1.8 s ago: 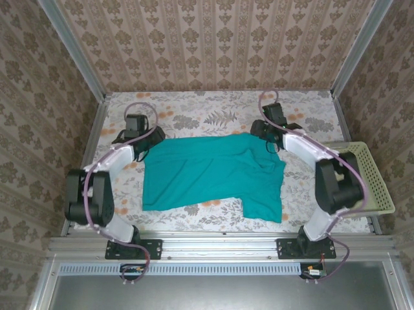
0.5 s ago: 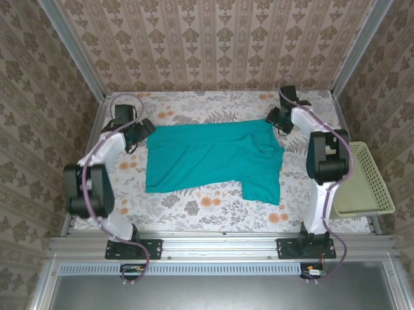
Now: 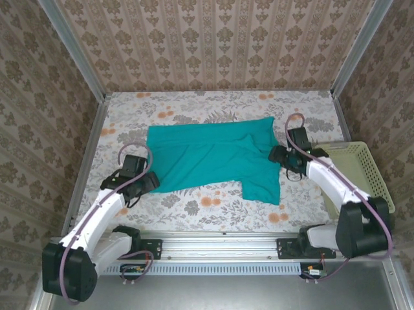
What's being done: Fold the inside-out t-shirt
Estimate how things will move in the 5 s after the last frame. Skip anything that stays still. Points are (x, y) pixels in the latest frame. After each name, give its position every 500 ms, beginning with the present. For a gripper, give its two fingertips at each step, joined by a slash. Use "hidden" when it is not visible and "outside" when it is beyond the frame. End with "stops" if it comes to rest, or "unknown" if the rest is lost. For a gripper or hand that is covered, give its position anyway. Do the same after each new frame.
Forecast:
robot's left gripper: (136, 189)/(153, 181) (143, 192)/(154, 186) (149, 188)/(154, 186) (152, 185)/(152, 185) (150, 190)/(150, 190) (149, 172)/(149, 172) (149, 154)/(149, 154) (141, 147)/(151, 140) (158, 154)/(167, 149) (151, 154)/(163, 146) (152, 158)/(165, 149)
robot's right gripper: (273, 156)/(287, 162) (269, 181)/(283, 186) (265, 190)/(281, 195) (273, 193)/(275, 194) (289, 187)/(289, 187) (280, 154)/(280, 154) (273, 127)/(273, 127) (266, 129)/(280, 131) (249, 142)/(261, 144) (261, 138)/(281, 142) (262, 147)/(282, 152)

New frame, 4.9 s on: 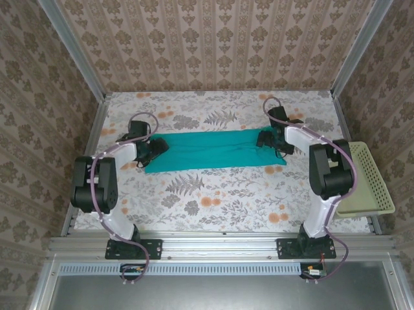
teal t-shirt: (214, 150) (214, 152) (213, 154) (221, 155) (217, 155) (204, 158) (199, 160) (198, 161) (198, 161) stops
robot's left gripper: (152, 158)/(165, 148) (152, 157)/(165, 148) (152, 158)/(164, 148) (156, 169)/(172, 161) (152, 168)/(165, 160) (162, 170)/(173, 164) (163, 170)/(172, 165) (163, 173)/(172, 168) (155, 167)/(167, 161) (151, 168)/(164, 161) (159, 174)/(172, 169)
robot's right gripper: (263, 144)/(284, 149) (257, 146)/(273, 150) (255, 146)/(257, 146) (276, 149)/(278, 149) (254, 128)/(255, 127) (213, 143)/(214, 143) (200, 147)/(202, 147) (184, 155)/(193, 152) (206, 137)/(218, 136) (198, 157)/(209, 155) (194, 149)/(205, 146)

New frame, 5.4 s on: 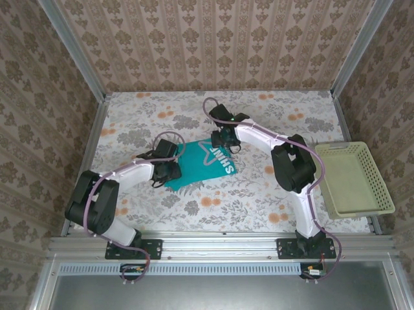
teal t-shirt: (196, 163) (198, 162) (196, 162) (195, 162) (201, 165) (211, 170) (216, 172) (217, 173) (217, 173) (208, 182) (205, 184)
robot's left gripper: (168, 176)/(176, 173) (173, 173)/(173, 173) (169, 167)/(169, 167) (161, 174)/(170, 171) (171, 172)/(183, 170) (186, 159)/(196, 158) (172, 157)/(187, 154) (180, 167)/(193, 162) (182, 166)/(192, 163) (183, 165)/(187, 164) (187, 164)/(187, 164)
robot's right gripper: (217, 143)/(229, 142) (224, 152)/(227, 151) (224, 146)/(226, 145) (228, 151)/(236, 148) (208, 148)/(219, 145) (233, 174)/(242, 174) (224, 154)/(239, 154) (214, 147)/(230, 143) (214, 149)/(224, 148) (211, 163)/(216, 162) (217, 165)/(220, 165)

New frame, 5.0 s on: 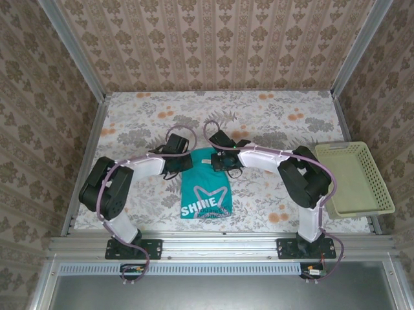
teal t-shirt: (205, 184) (206, 185) (204, 191) (201, 143) (202, 148) (204, 167) (202, 165) (201, 163) (201, 163) (202, 162) (215, 151)
robot's left gripper: (187, 164)/(187, 164) (186, 165)/(186, 165) (187, 166)/(188, 166) (173, 115)/(173, 115) (185, 172)/(186, 172) (177, 161)/(177, 161) (178, 161)/(185, 158) (168, 163)/(184, 157) (183, 167)/(195, 164) (154, 155)/(173, 149) (127, 169)/(149, 159)
robot's right gripper: (216, 165)/(220, 165) (218, 162)/(231, 162) (223, 167)/(223, 167) (219, 108)/(220, 108) (227, 165)/(227, 165) (220, 152)/(220, 152) (221, 152)/(226, 152) (218, 156)/(233, 155) (226, 162)/(238, 162) (210, 159)/(230, 156) (202, 165)/(223, 161)

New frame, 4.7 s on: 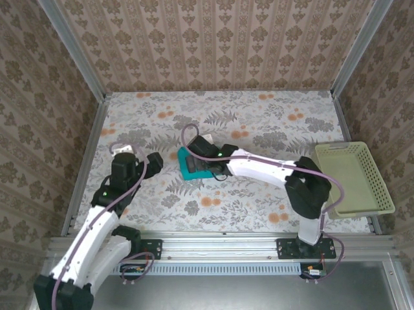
teal t-shirt: (201, 163) (224, 143) (254, 116) (291, 109) (296, 110) (301, 110) stops
robot's left gripper: (135, 165)/(156, 156) (128, 171)/(149, 162) (130, 172)/(150, 163) (129, 172)/(150, 163) (127, 170)/(149, 160) (116, 156)/(140, 150) (122, 150)/(146, 148) (126, 152)/(149, 152) (122, 147)/(144, 146) stops
robot's right gripper: (194, 162)/(216, 156) (217, 149)/(238, 147) (246, 121)/(265, 122) (281, 113)/(301, 115) (291, 114)/(312, 112) (270, 126)/(293, 124) (275, 142)/(298, 141) stops

